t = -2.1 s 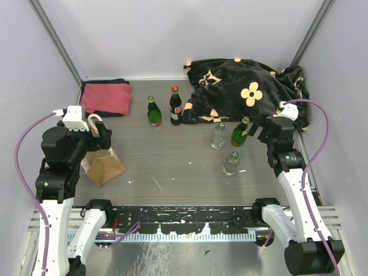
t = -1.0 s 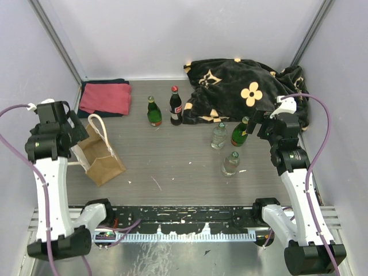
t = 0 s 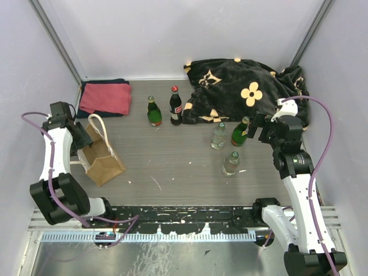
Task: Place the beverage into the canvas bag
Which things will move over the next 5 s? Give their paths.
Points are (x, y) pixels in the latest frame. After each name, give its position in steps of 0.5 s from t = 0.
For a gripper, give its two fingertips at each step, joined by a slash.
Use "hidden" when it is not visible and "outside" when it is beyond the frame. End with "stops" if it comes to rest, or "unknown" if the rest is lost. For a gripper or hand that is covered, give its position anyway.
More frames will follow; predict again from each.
tan canvas bag with white handles: (100, 154) (102, 146) (121, 145) (145, 140) (172, 144) (188, 147) (194, 149) stops
robot's left gripper: (77, 154)/(89, 146) (86, 147)/(86, 147) (104, 139)/(104, 139) (130, 135)/(130, 135) (162, 136)/(162, 136) (177, 141)/(177, 141) (182, 146)/(182, 146) (180, 148)/(192, 143) (173, 126)/(188, 124) (163, 110)/(181, 115) (167, 100)/(185, 107)
robot's right gripper: (250, 125)/(273, 128) (251, 125)/(274, 128) (251, 125)/(274, 129) (251, 125)/(274, 129) (253, 128)/(276, 132) (253, 130)/(276, 135) (253, 132)/(275, 136) (252, 134)/(275, 138) stops

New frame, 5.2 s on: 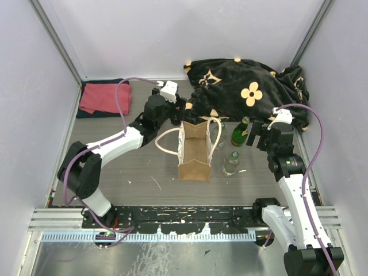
cola bottle with red cap: (176, 107) (176, 107) (176, 107) (177, 104) (179, 95) (183, 100) (191, 114) (202, 128) (203, 133) stops
robot's left gripper: (166, 99)/(184, 105) (168, 93)/(185, 97) (174, 92)/(182, 94) (175, 92)/(183, 95) (177, 72)/(186, 75) (180, 79)/(189, 84) (191, 109)/(199, 113) (203, 114)/(210, 119) (206, 119)/(213, 124) stops

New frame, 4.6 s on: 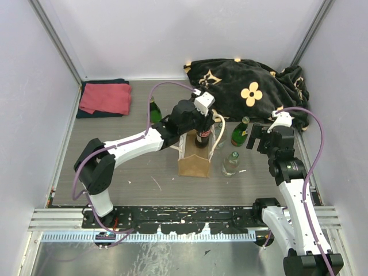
green glass bottle: (154, 113) (154, 113) (154, 113) (154, 113) (154, 113) (154, 113) (154, 113) (155, 102) (171, 106) (188, 125) (189, 133)
robot's left gripper: (207, 115)/(214, 120) (206, 117)/(213, 122) (201, 111)/(217, 122) (169, 95)/(188, 104) (141, 94)/(159, 97) (147, 99)/(164, 103) (152, 100)/(160, 102) (150, 87)/(159, 89) (177, 89)/(185, 95) (191, 109)/(198, 114) (192, 119)/(199, 123)

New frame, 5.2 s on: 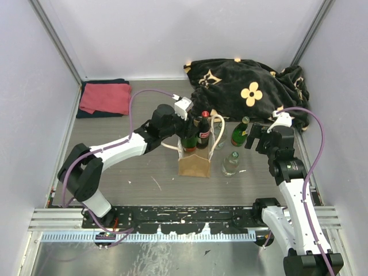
green glass bottle with yellow label: (240, 133) (240, 133) (240, 133) (240, 133) (240, 133) (240, 133) (240, 133) (240, 133) (239, 131) (246, 119) (250, 105)
robot's left gripper: (191, 124)/(198, 128) (192, 124)/(199, 130) (193, 127)/(199, 133) (190, 125)/(202, 137) (189, 120)/(203, 133) (174, 111)/(190, 123) (153, 118)/(171, 125) (152, 122)/(170, 128) stops
robot's right gripper: (248, 138)/(270, 142) (248, 138)/(270, 142) (248, 137)/(270, 141) (247, 138)/(269, 142) (246, 138)/(268, 142) (247, 136)/(268, 141) (244, 128)/(264, 131) (237, 123)/(255, 125) (238, 125)/(249, 126) (243, 123)/(255, 124) (251, 95)/(264, 97)

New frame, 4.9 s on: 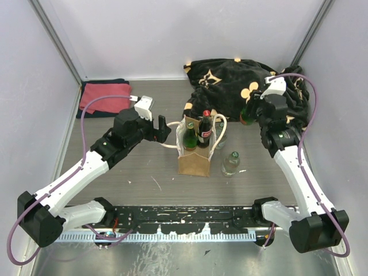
green glass bottle with yellow label: (250, 109) (247, 91) (218, 97) (191, 123) (195, 133) (201, 138) (204, 143) stops
robot's left gripper: (152, 123)/(170, 129) (151, 123)/(169, 128) (151, 123)/(169, 128) (146, 129)/(164, 130) (147, 130)/(165, 131) (149, 130)/(166, 131) stops
robot's right gripper: (249, 102)/(261, 103) (248, 78)/(260, 79) (212, 76)/(224, 74) (178, 113)/(189, 108) (191, 124)/(202, 120) (200, 129)/(210, 127) (202, 137)/(211, 135) (199, 137)/(208, 135) (198, 137)/(207, 134) (196, 132)/(208, 128) (212, 98)/(237, 96)

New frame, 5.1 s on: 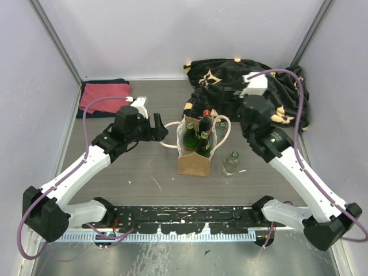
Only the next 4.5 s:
clear glass bottle: (231, 164) (231, 164) (231, 164) (231, 164) (231, 164) (232, 164) (234, 162) (234, 135) (233, 117) (233, 103)
robot's right gripper: (225, 97)/(250, 98) (243, 132)/(265, 137) (234, 140)/(254, 144) (225, 151)/(244, 153) (228, 155)/(244, 157) (232, 155)/(239, 156) (235, 153)/(242, 154) (234, 126)/(243, 127) (236, 104)/(246, 104) (229, 94)/(238, 93)

